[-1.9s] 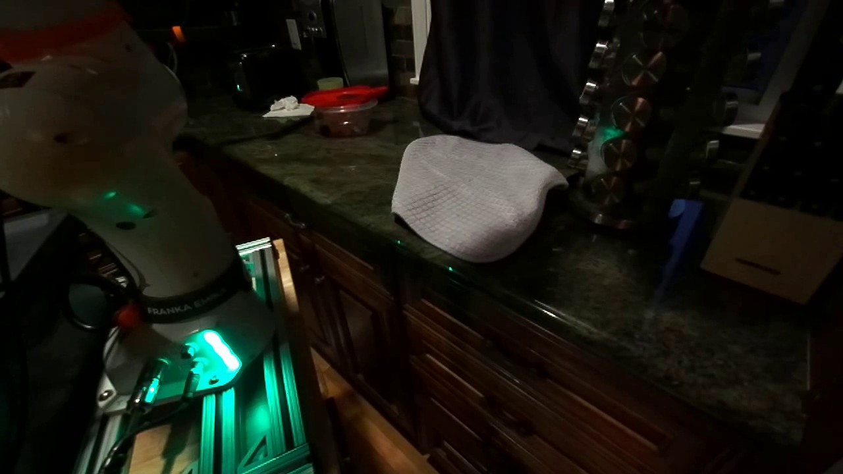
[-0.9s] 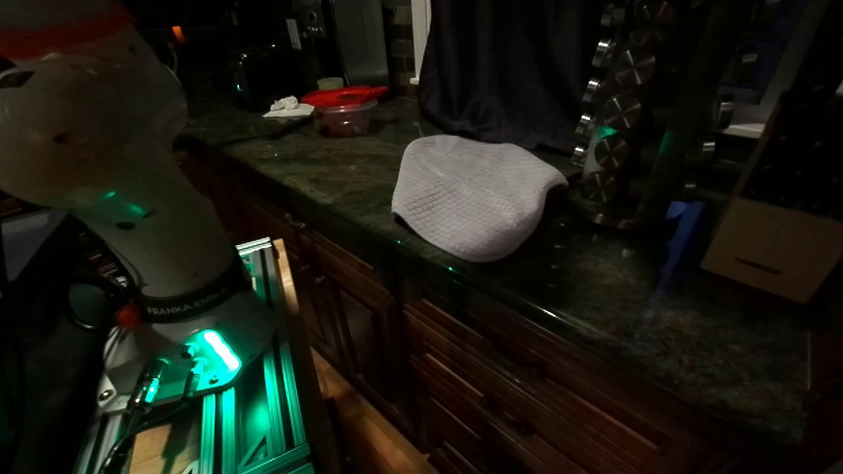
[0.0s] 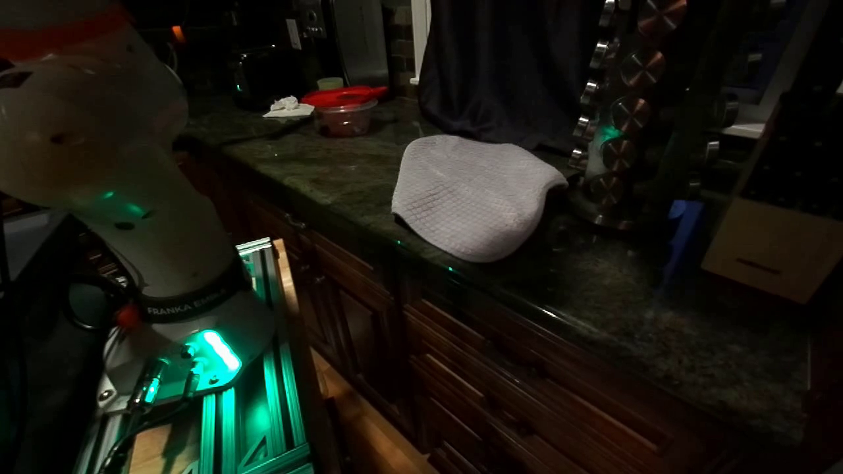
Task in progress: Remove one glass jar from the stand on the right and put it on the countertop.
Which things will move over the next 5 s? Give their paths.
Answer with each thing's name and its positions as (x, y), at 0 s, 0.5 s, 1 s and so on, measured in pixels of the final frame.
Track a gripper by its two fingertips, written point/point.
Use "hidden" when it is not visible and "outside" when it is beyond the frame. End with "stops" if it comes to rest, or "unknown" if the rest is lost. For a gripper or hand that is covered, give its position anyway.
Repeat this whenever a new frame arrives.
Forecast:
glass spice jar with metal lid: hidden hidden hidden hidden (656, 13) (653, 45) (611, 122) (577, 181) (581, 196) stops
black robot gripper: outside outside outside outside outside (631, 34)/(685, 41) (589, 93)/(642, 101) (552, 154)/(604, 165) (556, 171)/(609, 183) stops

